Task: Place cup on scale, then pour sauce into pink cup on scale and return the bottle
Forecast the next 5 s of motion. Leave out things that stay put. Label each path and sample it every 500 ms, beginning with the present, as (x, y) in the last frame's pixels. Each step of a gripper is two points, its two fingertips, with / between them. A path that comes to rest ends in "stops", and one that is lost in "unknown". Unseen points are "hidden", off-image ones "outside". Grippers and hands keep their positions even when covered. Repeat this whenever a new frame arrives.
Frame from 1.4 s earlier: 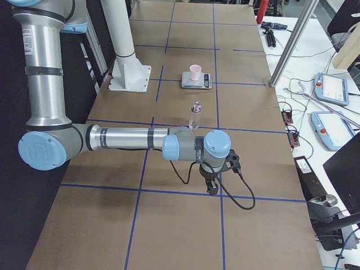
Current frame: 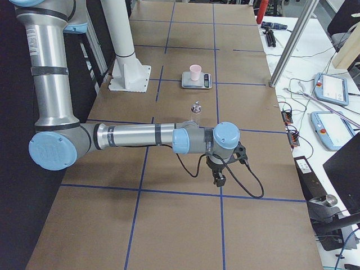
robot's left gripper: outside/(211, 1) outside outside outside outside outside outside stops

